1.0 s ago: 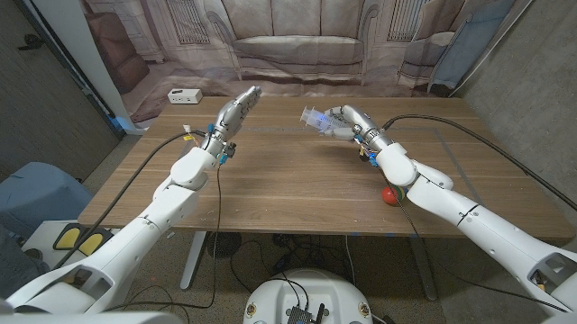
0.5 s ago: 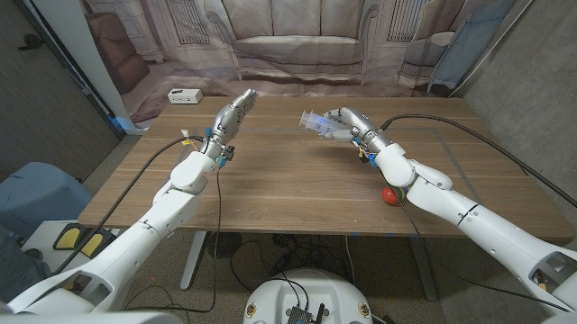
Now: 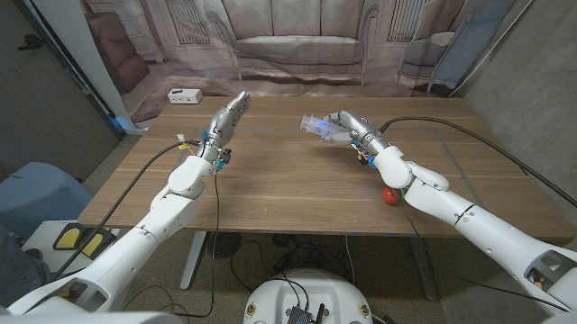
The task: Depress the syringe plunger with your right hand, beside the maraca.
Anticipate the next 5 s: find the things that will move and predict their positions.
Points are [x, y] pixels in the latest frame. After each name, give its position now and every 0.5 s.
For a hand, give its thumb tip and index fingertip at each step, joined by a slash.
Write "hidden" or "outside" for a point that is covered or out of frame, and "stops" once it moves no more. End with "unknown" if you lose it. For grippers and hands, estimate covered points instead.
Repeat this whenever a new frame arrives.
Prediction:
large clear plastic syringe: [329, 130] [327, 133] [324, 139] [322, 142] [323, 145] [324, 148] stops
right robot hand: [320, 139]/[325, 119] [318, 142]/[322, 122] [315, 148]/[317, 129] [314, 152]/[316, 133] [314, 155]/[316, 135] [315, 157]/[316, 138] stops

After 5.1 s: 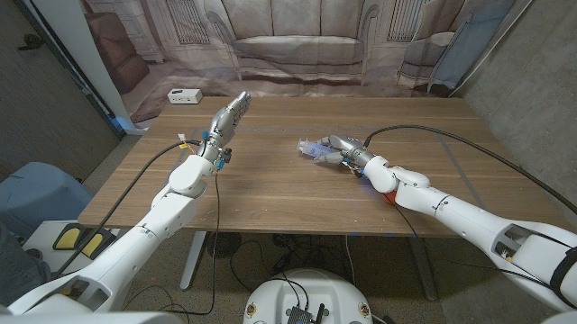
right robot hand: [314, 160]/[316, 142] [316, 162]/[316, 144] [317, 160]/[316, 142] [318, 157]/[316, 140] [315, 149]/[317, 134] [315, 139]/[318, 125] [320, 126]/[325, 113] [325, 114]/[333, 102] [333, 103]/[340, 94] [345, 105]/[350, 92] [355, 109]/[360, 93]

